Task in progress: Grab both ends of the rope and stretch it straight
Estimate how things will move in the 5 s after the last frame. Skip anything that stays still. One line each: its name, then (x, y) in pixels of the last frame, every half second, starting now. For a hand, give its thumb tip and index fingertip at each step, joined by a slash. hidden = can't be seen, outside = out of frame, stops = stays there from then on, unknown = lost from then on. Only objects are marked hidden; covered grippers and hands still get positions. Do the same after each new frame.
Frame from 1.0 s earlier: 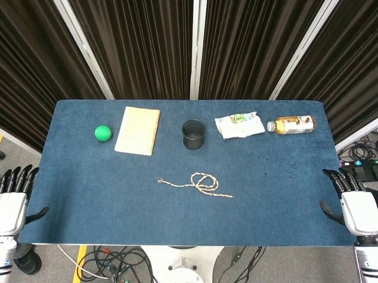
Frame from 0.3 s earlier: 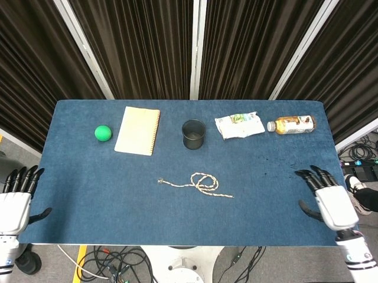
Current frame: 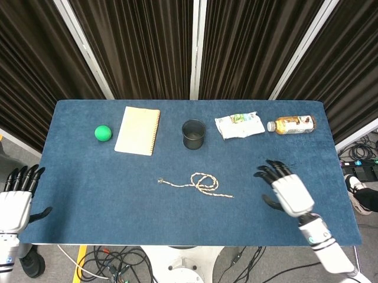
beige braided rope: (200, 185) (200, 185) (200, 185) (200, 185) (200, 184) (203, 182) (205, 182) (206, 182) (206, 182) (206, 181) (202, 177)
left robot hand: (52, 208)/(45, 167) (53, 207)/(46, 167) (53, 208)/(45, 169) (53, 208)/(46, 168) (59, 204)/(55, 164) (112, 193)/(117, 166) (155, 189)/(160, 176) (164, 186)/(167, 178) (166, 186)/(169, 179) (157, 183)/(160, 176) (122, 175)/(126, 167)
right robot hand: (263, 195)/(254, 175) (232, 197)/(226, 185) (221, 199)/(216, 191) (221, 197)/(217, 192) (225, 193)/(221, 189) (240, 180)/(237, 176) (249, 176)/(246, 172) (251, 176)/(248, 172) (251, 176)/(248, 173) (258, 176)/(256, 173) (282, 176)/(280, 172)

